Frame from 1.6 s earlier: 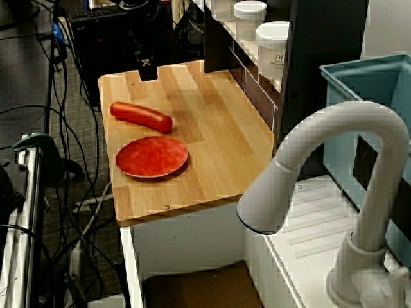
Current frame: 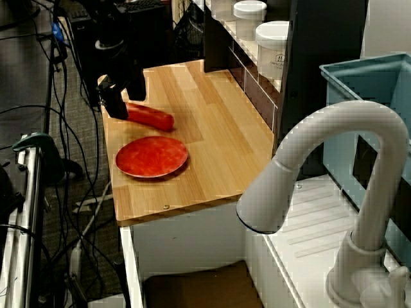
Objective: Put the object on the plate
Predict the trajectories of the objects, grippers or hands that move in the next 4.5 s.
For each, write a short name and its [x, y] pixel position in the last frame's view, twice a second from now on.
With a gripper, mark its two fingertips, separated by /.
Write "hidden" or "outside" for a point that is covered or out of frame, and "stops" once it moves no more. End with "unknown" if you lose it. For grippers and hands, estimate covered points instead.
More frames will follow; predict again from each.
red sausage: [143, 116] [143, 115] [144, 116] [143, 117] [143, 118] [140, 119] [130, 99] [126, 93] [135, 130] [144, 152]
black robot gripper: [120, 118]/[138, 99] [122, 122]/[138, 103] [125, 122]/[139, 104] [130, 126]/[144, 107] [136, 126]/[147, 110] [135, 126]/[145, 112] [125, 107]/[135, 93] [120, 101]/[131, 86] [131, 140]/[142, 123] [139, 162]/[149, 144]

